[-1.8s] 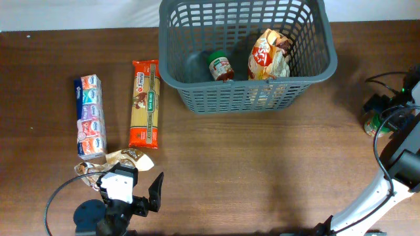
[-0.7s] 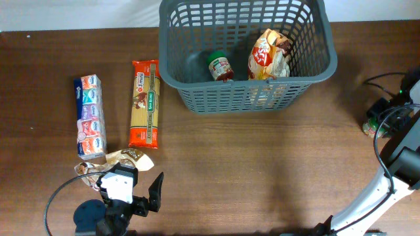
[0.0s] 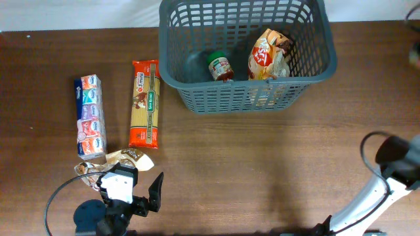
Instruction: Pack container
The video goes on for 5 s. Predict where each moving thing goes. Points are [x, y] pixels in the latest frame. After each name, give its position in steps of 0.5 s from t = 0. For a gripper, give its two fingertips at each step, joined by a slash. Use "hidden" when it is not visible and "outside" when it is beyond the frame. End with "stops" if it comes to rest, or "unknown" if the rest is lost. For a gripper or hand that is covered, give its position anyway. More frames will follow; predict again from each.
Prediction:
green-lidded jar: [417, 56] hidden hidden hidden hidden [238, 79] stops
robot's left gripper: [126, 167]/[161, 174] [126, 167]/[161, 174] [126, 167]/[161, 174] [126, 167]/[161, 174] [126, 167]/[161, 174] [126, 167]/[161, 174] [126, 167]/[161, 174] [126, 167]/[161, 174] [126, 164]/[161, 172] [99, 148]/[141, 151] [97, 106]/[137, 106]
robot's right gripper: [414, 44]/outside [307, 1]/[331, 4] [240, 32]/[262, 31] [235, 69]/[254, 67] [236, 84]/[253, 82] [230, 81]/[259, 76] [290, 7]/[334, 8] outside outside [402, 98]/outside [402, 98]/outside

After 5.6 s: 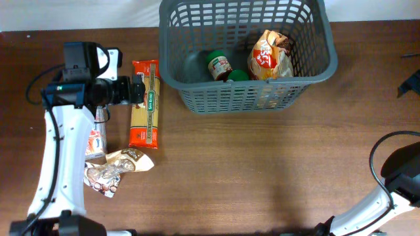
orange spaghetti packet: [145, 104] [145, 104] [145, 104] [145, 104] [145, 104] [145, 104] [145, 104] [146, 102] [146, 100] [164, 80] [185, 55]
robot's left gripper: [110, 91]/[143, 88] [120, 100]/[150, 96] [132, 107]/[161, 107] [135, 105]/[164, 104] [137, 102]/[164, 101] [138, 108]/[165, 107] [137, 109]/[165, 108] [134, 112]/[162, 112] [145, 110]/[150, 110] [140, 94]/[143, 94] [116, 13]/[119, 13]

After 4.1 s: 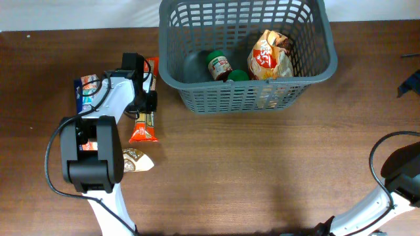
green-lidded red sauce jar: [219, 66] [219, 66] [219, 66] [219, 66] hidden hidden [201, 61] stops
orange spaghetti packet: [146, 100] [168, 75] [190, 50] [211, 25] [219, 44] [226, 63] [228, 71] stops
robot's left gripper: [145, 110]/[150, 110] [132, 84]/[135, 84] outside [216, 0]/[219, 2] [228, 31]/[230, 32] [216, 33]/[242, 48] [185, 3]/[219, 19] [73, 38]/[117, 38] [25, 89]/[64, 73] [63, 109]/[94, 99] [73, 123]/[103, 115]

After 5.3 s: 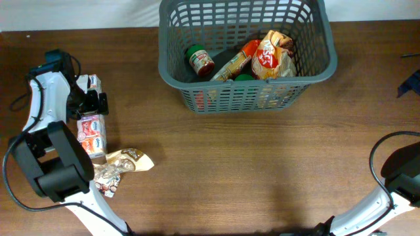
multicolour tissue multipack: [91, 117] [91, 117] [91, 117] [91, 117] [90, 117] [90, 116] [89, 115] [80, 29] [220, 31] [230, 45] [233, 56]
robot's left gripper: [76, 121]/[107, 114] [79, 124]/[109, 118] [79, 123]/[108, 115] [78, 122]/[107, 114] [79, 123]/[108, 115] [82, 126]/[108, 118] [94, 120]/[96, 120] [78, 11]/[81, 11] [231, 7]/[234, 10] [234, 34]/[239, 38] [208, 14]/[237, 34]

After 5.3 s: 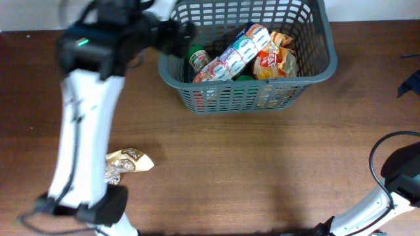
crumpled beige pouch: [114, 169] [114, 169] [114, 169] [114, 169] [114, 169] [114, 169] [114, 169] [114, 169] [114, 169] [115, 171] [125, 147]
robot's left gripper: [152, 15]/[190, 32] [84, 73]/[129, 69] [89, 125]/[116, 93] [126, 162]/[125, 131] [128, 174]/[124, 146] [115, 176]/[110, 147] [116, 178]/[113, 149] [120, 182]/[118, 153] [121, 181]/[121, 151] [122, 183]/[122, 158] [121, 170]/[121, 169]

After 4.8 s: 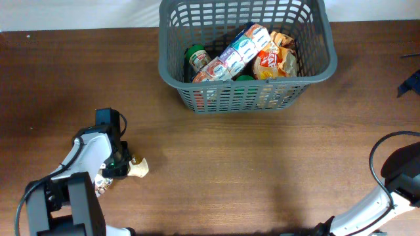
crumpled beige pouch: [116, 172] [137, 110] [159, 48] [196, 23] [214, 31] [213, 36] [209, 41] [205, 49] stops
robot's left gripper: [122, 174]/[122, 167] [119, 160]/[119, 160] [134, 25]/[134, 25] [211, 6]/[211, 6] [219, 16]/[219, 16] [217, 40]/[218, 40] [202, 28]/[235, 31] outside/[214, 5] [114, 60]/[164, 70] [95, 146]/[143, 154] [79, 201]/[125, 205]

